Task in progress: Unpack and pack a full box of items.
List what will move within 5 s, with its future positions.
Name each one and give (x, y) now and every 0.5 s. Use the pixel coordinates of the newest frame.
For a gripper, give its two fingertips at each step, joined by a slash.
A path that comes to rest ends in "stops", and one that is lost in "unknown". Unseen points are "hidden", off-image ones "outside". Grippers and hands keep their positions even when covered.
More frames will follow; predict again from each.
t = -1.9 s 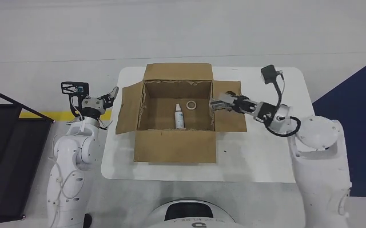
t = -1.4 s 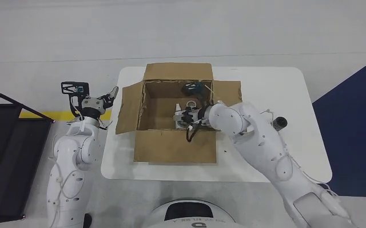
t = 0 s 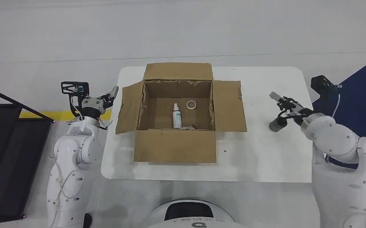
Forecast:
dark hollow cylinder: (278, 124) (278, 124) (277, 124) (265, 122) (237, 114) (209, 106) (192, 103) (192, 108) hidden (193, 113) (193, 113)
robot's right gripper: (270, 93)/(290, 106) (283, 123)/(295, 131) (281, 121)/(293, 129) (281, 125)/(283, 126) (278, 108)/(278, 109) (229, 90)/(229, 90) (196, 105)/(196, 105) (195, 106)/(195, 106) (178, 108)/(193, 104) (198, 87)/(215, 88) (225, 83)/(252, 90)

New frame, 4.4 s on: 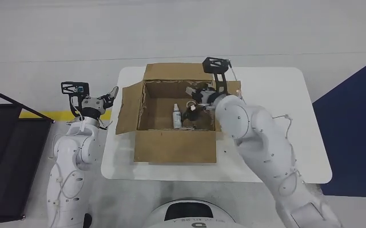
robot's left gripper: (82, 86)/(119, 88) (82, 86)/(119, 88) (82, 86)/(119, 88) (82, 86)/(119, 88) (82, 86)/(119, 88) (82, 86)/(119, 88) (67, 93)/(105, 92) (88, 111)/(119, 113) (90, 108)/(114, 106) (88, 113)/(115, 113) (98, 109)/(122, 109)
robot's right gripper: (187, 88)/(205, 89) (225, 83)/(251, 90) (231, 88)/(256, 98) (234, 95)/(247, 110) (251, 83)/(242, 108) (228, 85)/(223, 106) (193, 97)/(201, 113) (191, 95)/(200, 112) (189, 96)/(200, 113) (191, 96)/(202, 114) (193, 98)/(203, 115)

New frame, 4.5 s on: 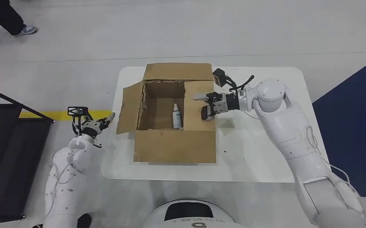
robot's left gripper: (88, 113)/(115, 113) (98, 109)/(122, 109) (91, 86)/(121, 92) (94, 108)/(123, 111) (104, 111)/(131, 113) (94, 104)/(117, 102) (107, 112)/(134, 118) (98, 98)/(117, 96) (123, 82)/(147, 94) (133, 85)/(157, 101) (133, 86)/(157, 104)
robot's right gripper: (191, 96)/(202, 114) (193, 98)/(203, 115) (195, 97)/(205, 115) (200, 99)/(208, 116) (200, 99)/(209, 116) (200, 99)/(209, 116) (200, 99)/(209, 116) (200, 99)/(209, 116) (200, 99)/(209, 116) (201, 98)/(209, 115) (211, 88)/(213, 104)

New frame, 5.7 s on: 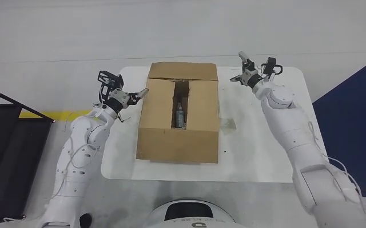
robot's left gripper: (120, 76)/(149, 91) (104, 81)/(135, 90) (108, 85)/(137, 94) (110, 87)/(139, 100) (117, 103)/(139, 129) (119, 112)/(138, 140) (122, 100)/(142, 129) (130, 83)/(154, 106) (126, 79)/(152, 99) (129, 78)/(154, 99) (129, 78)/(154, 99)
robot's right gripper: (241, 50)/(233, 75) (228, 45)/(215, 71) (218, 55)/(206, 82) (204, 61)/(200, 87) (203, 60)/(200, 87) (200, 62)/(199, 88) (205, 63)/(202, 89) (221, 56)/(209, 79) (216, 66)/(207, 87) (214, 67)/(206, 88) (229, 74)/(225, 87)

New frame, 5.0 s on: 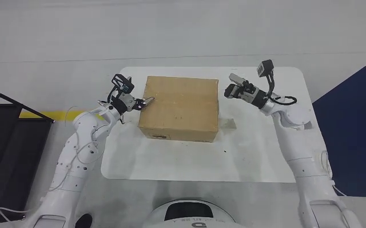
clear tape strip: (226, 123) (226, 123) (226, 123) (226, 123) (226, 118) (226, 112) (226, 105) (227, 106) (227, 109) (227, 103) (224, 96)
robot's right gripper: (229, 74)/(225, 87) (242, 78)/(237, 93) (237, 107)/(247, 112) (218, 120)/(236, 117) (209, 113)/(226, 111) (211, 96)/(226, 99) (219, 89)/(232, 91) (224, 89)/(239, 87) (232, 107)/(259, 105) (215, 113)/(243, 108) (218, 87)/(242, 93)

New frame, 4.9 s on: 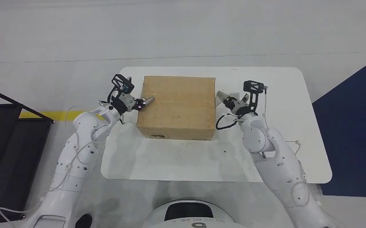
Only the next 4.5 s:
clear tape strip: (226, 97) (216, 92) (193, 84) (179, 88) (175, 105) stops
robot's right gripper: (216, 92)/(242, 95) (211, 82)/(237, 86) (175, 84)/(208, 78) (151, 72)/(189, 62) (154, 64)/(193, 57) (211, 81)/(229, 87) (209, 85)/(218, 97) (207, 83)/(213, 95) (200, 85)/(207, 100) (197, 86)/(204, 101)

